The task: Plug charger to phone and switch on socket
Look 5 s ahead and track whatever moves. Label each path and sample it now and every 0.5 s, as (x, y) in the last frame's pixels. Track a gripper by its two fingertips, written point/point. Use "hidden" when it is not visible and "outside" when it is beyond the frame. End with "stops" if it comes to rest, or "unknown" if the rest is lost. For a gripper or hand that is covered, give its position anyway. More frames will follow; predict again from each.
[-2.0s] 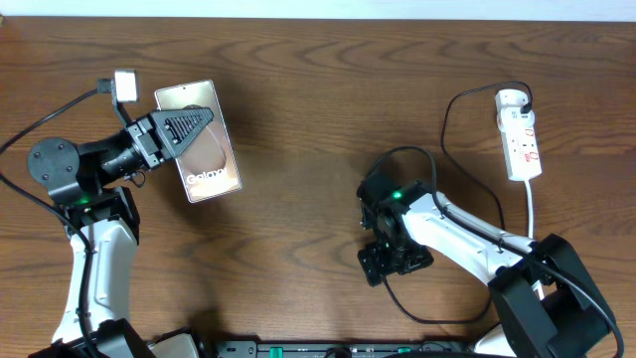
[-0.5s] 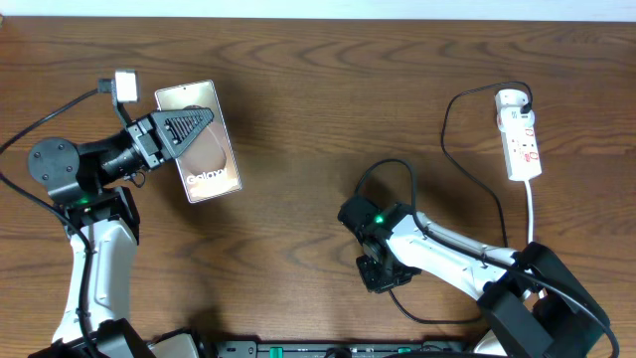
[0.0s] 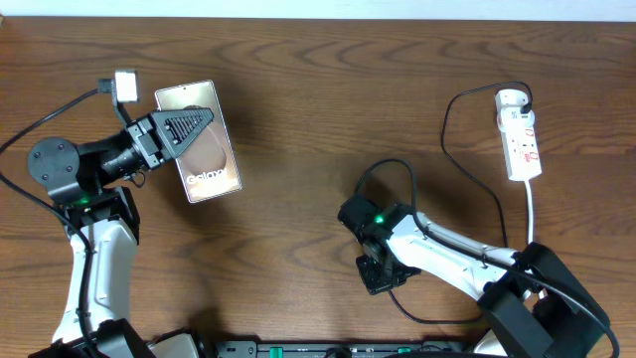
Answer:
Galaxy smartphone: (199, 141) (199, 141) (199, 141) (199, 141) (208, 139) (217, 128) (225, 120) (231, 122) stops
black charger cable: (496, 201) (495, 202) (494, 203) (476, 206) (421, 216) (407, 214) (401, 209) stops
robot's left gripper: (211, 114)/(211, 114) (211, 114)/(211, 114) (211, 114)/(211, 114) (211, 114)/(211, 115) (218, 113)/(218, 114) (233, 94)/(233, 94) (232, 89)/(232, 89) (241, 92)/(241, 92) stops
robot's right gripper: (384, 284)/(384, 284) (381, 293)/(381, 293) (385, 299)/(385, 299) (320, 250)/(320, 250) (275, 232)/(275, 232) (267, 219)/(267, 219) (261, 208)/(261, 208) (260, 203)/(260, 203) (264, 198)/(264, 198) stops

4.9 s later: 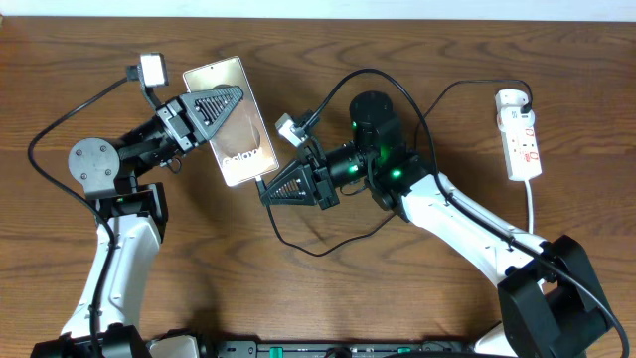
Galaxy smartphone: (231, 121) (235, 120) (235, 121) (235, 122) (235, 122) (237, 127) (216, 127) (191, 144) (193, 170) (209, 191) (222, 205)
black charger cable: (399, 208) (399, 208) (399, 208) (399, 207) (399, 207) (399, 207) (395, 204) (391, 206) (393, 214) (399, 223) (405, 229)
robot's left gripper: (241, 92)/(241, 92) (245, 91)/(245, 91) (246, 92)/(246, 92) (246, 93)/(247, 93) (248, 95)/(248, 95) (247, 95)/(247, 95) (249, 102)/(249, 102) (176, 106)/(176, 106) (190, 164)/(191, 163) (200, 187)/(200, 186) (219, 193)/(220, 192)
robot's right gripper: (263, 198)/(263, 198) (263, 198)/(263, 198) (263, 198)/(263, 198) (261, 196)/(261, 196) (261, 196)/(261, 196) (263, 194)/(262, 189) (266, 197)/(260, 173) (295, 152)/(302, 145) (322, 161)/(352, 165) (360, 163)/(403, 163) (369, 165)/(415, 166)

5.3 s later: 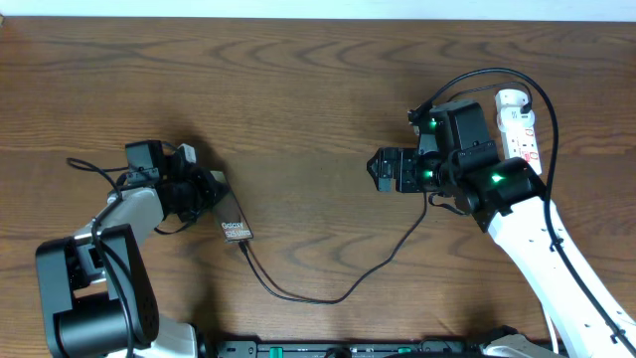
robot's left gripper: (224, 191)/(225, 190) (222, 196)/(234, 186) (212, 205)/(234, 183) (194, 216)/(218, 190) (180, 192)/(213, 168) (191, 193)/(225, 172) (190, 193)/(226, 173) (190, 194)/(226, 174) stops
robot's right gripper: (370, 166)/(416, 167) (370, 166)/(416, 167) (371, 166)/(417, 167) (376, 169)/(423, 170) (408, 162)/(459, 171) (498, 112)/(538, 134) (526, 104)/(566, 118) (505, 123)/(539, 137) (503, 114)/(539, 125) (500, 114)/(535, 125) (496, 118)/(530, 129)

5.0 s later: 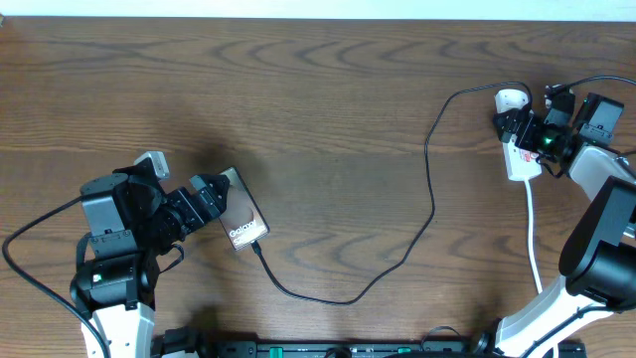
robot's right gripper: (496, 118)/(530, 129) (493, 116)/(528, 127) (491, 115)/(527, 126) (492, 116)/(528, 128) (494, 119)/(530, 132) (493, 118)/(529, 131) (493, 118)/(528, 131) (490, 116)/(525, 130) (506, 121)/(545, 139) (536, 113)/(578, 143) (536, 113)/(578, 143)

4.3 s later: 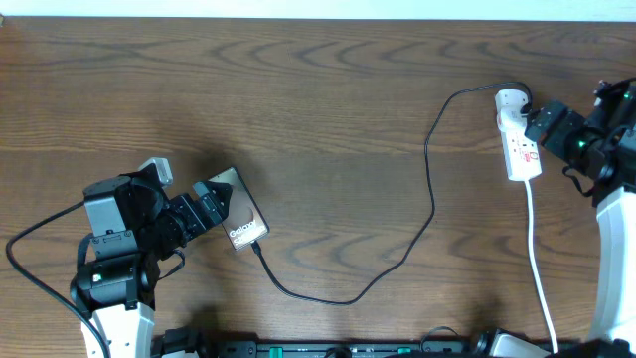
robot's left gripper: (194, 207)/(230, 188) (194, 207)/(230, 188) (197, 213)/(235, 194) (178, 180)/(226, 176) (179, 203)/(230, 205) stops
robot's right gripper: (532, 115)/(575, 143) (536, 113)/(578, 143) (536, 113)/(578, 143) (537, 114)/(579, 144) (537, 114)/(579, 144) (537, 114)/(579, 144) (537, 114)/(579, 144) (540, 115)/(582, 145) (484, 117)/(539, 123) (464, 180)/(520, 179) (454, 206)/(507, 203)

